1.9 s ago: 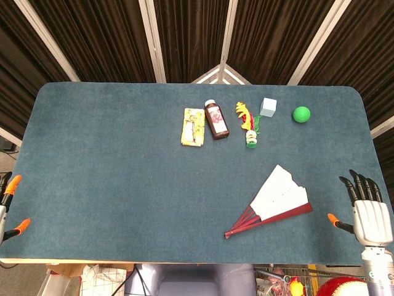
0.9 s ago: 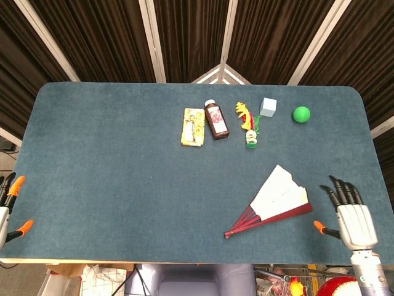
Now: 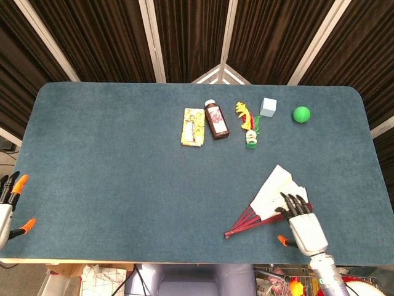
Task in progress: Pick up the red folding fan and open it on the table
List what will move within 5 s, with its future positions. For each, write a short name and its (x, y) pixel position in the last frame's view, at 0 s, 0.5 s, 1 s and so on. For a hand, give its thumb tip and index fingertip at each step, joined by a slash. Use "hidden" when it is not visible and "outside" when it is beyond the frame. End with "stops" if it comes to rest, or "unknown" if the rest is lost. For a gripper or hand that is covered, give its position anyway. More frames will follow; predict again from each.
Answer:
red and white folding fan: (273, 202) (273, 202) (273, 202) (274, 203) (274, 201) (274, 200) (275, 199) (284, 191) (273, 168) (240, 155) (214, 168)
left robot hand: (34, 219)/(27, 175) (32, 217)/(23, 174) (31, 217)/(23, 173) (32, 218)/(24, 174) (33, 218)/(25, 175) (33, 218)/(24, 175) (33, 218)/(24, 175) (36, 219)/(28, 175) (50, 217)/(46, 174) (72, 209)/(72, 166) (95, 192)/(94, 151)
right robot hand: (279, 236)/(275, 210) (274, 234)/(270, 212) (271, 228)/(269, 211) (272, 224)/(271, 210) (273, 221)/(273, 213) (271, 221)/(272, 213) (271, 219)/(272, 212) (279, 203)/(280, 197) (267, 181)/(268, 175) (236, 166)/(235, 160) (211, 177)/(208, 171)

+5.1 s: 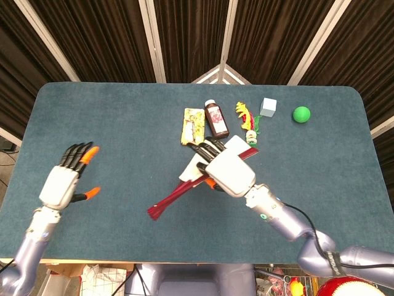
red and white folding fan: (209, 170) (181, 170) (178, 174) (180, 173) (183, 163) (191, 150) (191, 148) (182, 154) (161, 162) (161, 158) (156, 163)
left robot hand: (99, 188)/(98, 147) (129, 183)/(131, 147) (150, 187)/(159, 159) (154, 184)/(159, 173) (145, 186)/(147, 178) (126, 177)/(127, 169) (119, 179)/(120, 172) (123, 178)/(124, 171) (120, 176)/(121, 169) (117, 174)/(120, 166) (95, 185)/(99, 151)
right robot hand: (206, 179)/(203, 173) (181, 181)/(177, 174) (173, 184)/(171, 177) (176, 182)/(174, 176) (191, 171)/(189, 164) (218, 153)/(217, 147) (227, 149)/(226, 143) (228, 163)/(212, 126) (260, 157)/(244, 118) (285, 147)/(278, 108) (308, 146)/(307, 104)

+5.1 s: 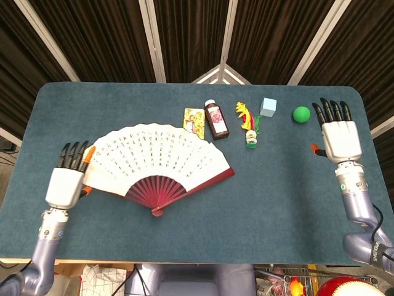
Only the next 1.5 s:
left robot hand: (90, 188)/(94, 147) (48, 174)/(54, 143) (32, 194)/(20, 152) (19, 208)/(2, 165)
right robot hand: (312, 146)/(313, 104) (307, 146)/(307, 104) (310, 155)/(316, 115) (314, 203)/(321, 166)

